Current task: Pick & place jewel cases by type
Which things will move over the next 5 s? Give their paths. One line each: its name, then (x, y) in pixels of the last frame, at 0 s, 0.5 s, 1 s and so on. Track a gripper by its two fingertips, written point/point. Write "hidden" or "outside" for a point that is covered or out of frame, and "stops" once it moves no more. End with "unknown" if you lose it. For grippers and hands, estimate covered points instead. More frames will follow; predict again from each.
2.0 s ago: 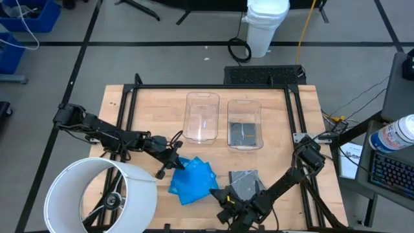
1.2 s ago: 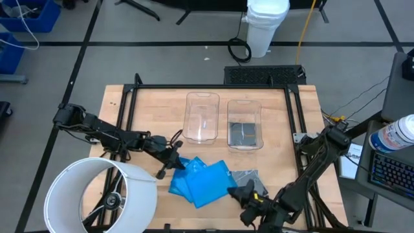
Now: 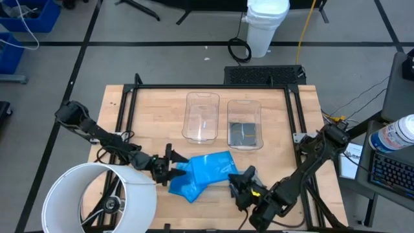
blue wrapped jewel case: (214, 168) (205, 166) (202, 163) (202, 160) (202, 149) (203, 134) (203, 115) (201, 111) (199, 110) (201, 113) (203, 115)
robot's left gripper: (190, 163)/(188, 174) (190, 159)/(189, 172) (189, 163)/(189, 167) (189, 160)/(189, 162) (188, 154)/(188, 155) (192, 135)/(192, 136) (191, 117)/(191, 118) (189, 116)/(190, 117) (188, 115)/(188, 116) (191, 117)/(191, 117) (192, 118)/(192, 119)
robot's right gripper: (228, 176)/(228, 175) (220, 173)/(220, 171) (217, 172)/(217, 170) (218, 172)/(219, 170) (226, 175)/(230, 170) (226, 161)/(230, 156) (229, 132)/(233, 128) (214, 133)/(214, 133) (228, 119)/(229, 118) (231, 112)/(232, 111) (228, 114)/(230, 115)

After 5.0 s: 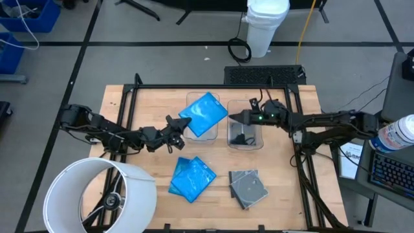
blue wrapped jewel case: (203, 115) (205, 115) (206, 115) (206, 114) (206, 113) (207, 112) (209, 109) (213, 102) (215, 95) (215, 98) (212, 105)
robot's left gripper: (192, 118)/(192, 119) (194, 121)/(194, 121) (194, 118)/(194, 119) (195, 118)/(195, 119) (195, 116)/(196, 117) (195, 115)/(196, 116) (190, 108)/(192, 112) (186, 105)/(188, 111) (186, 108)/(188, 114) (173, 115)/(173, 123) (172, 127)/(172, 128)
robot's right gripper: (228, 114)/(230, 115) (228, 110)/(228, 111) (224, 110)/(224, 111) (223, 111)/(223, 112) (223, 111)/(223, 111) (223, 111)/(223, 111) (225, 110)/(225, 109) (233, 99)/(232, 98) (231, 88)/(231, 88) (231, 96)/(231, 95) (223, 94)/(223, 93)

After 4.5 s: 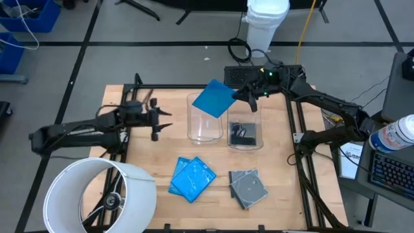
blue wrapped jewel case: (215, 98) (212, 105) (209, 111) (206, 116) (204, 119) (201, 123) stops
robot's left gripper: (173, 115)/(173, 123) (172, 127)/(172, 128) (171, 128)/(171, 130) (171, 128)/(171, 130) (171, 128)/(171, 130) (171, 128)/(171, 130) (171, 128)/(171, 130) (171, 129)/(171, 130) (171, 130)/(171, 132) (171, 127)/(171, 129) (175, 131)/(175, 131)
robot's right gripper: (231, 96)/(231, 95) (223, 94)/(223, 93) (212, 99)/(213, 99) (212, 103)/(212, 103) (209, 111)/(210, 111) (210, 113)/(211, 112) (212, 110)/(213, 107) (205, 95)/(206, 89) (231, 127)/(231, 127) (246, 135)/(246, 135) (248, 135)/(248, 135)

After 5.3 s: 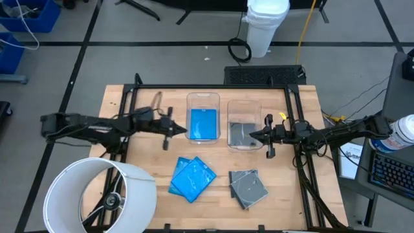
robot's left gripper: (188, 131)/(188, 131) (222, 145)/(222, 145) (237, 164)/(237, 164) (236, 185)/(234, 187) (232, 188)/(225, 194) (231, 192)/(224, 197) (232, 190)/(225, 195) (233, 190)/(225, 195) (231, 195)/(224, 198) (231, 193)/(223, 197) (232, 190)/(224, 195)
robot's right gripper: (250, 133)/(250, 133) (249, 135)/(249, 134) (249, 137)/(249, 137) (250, 140)/(250, 140) (250, 159)/(250, 159) (251, 173)/(251, 173) (236, 196)/(236, 196) (250, 209)/(250, 209) (270, 211)/(270, 211) (276, 199)/(276, 199) (275, 194)/(275, 194)

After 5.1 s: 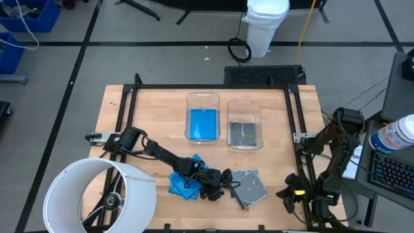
robot's right gripper: (277, 195)/(277, 195) (275, 192)/(275, 192) (268, 188)/(268, 188) (267, 187)/(267, 187) (271, 193)/(271, 193) (271, 192)/(274, 190) (269, 192)/(272, 190) (266, 189)/(270, 187) (265, 187)/(268, 185) stops

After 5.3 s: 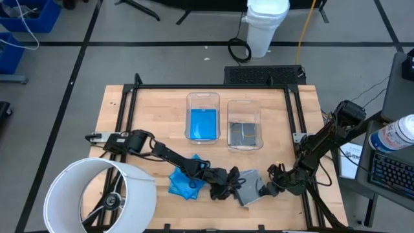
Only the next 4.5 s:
gray jewel case: (248, 188) (252, 189) (254, 188) (254, 188) (254, 188) (252, 188) (250, 176) (251, 149) (252, 121) (238, 105)
robot's left gripper: (241, 187)/(234, 192) (244, 187)/(237, 192) (244, 187)/(237, 192) (243, 185)/(237, 190) (239, 191)/(232, 196) (237, 187)/(230, 192) (227, 183)/(220, 188) (218, 179)/(211, 185) (209, 162)/(205, 171) (207, 153)/(203, 161)
robot's right gripper: (263, 187)/(266, 184) (263, 188)/(266, 185) (265, 192)/(267, 190) (267, 193)/(268, 192) (267, 193)/(267, 192) (265, 192)/(265, 192) (263, 191)/(263, 191) (260, 174)/(260, 173) (260, 135)/(260, 134) (252, 108)/(253, 107)

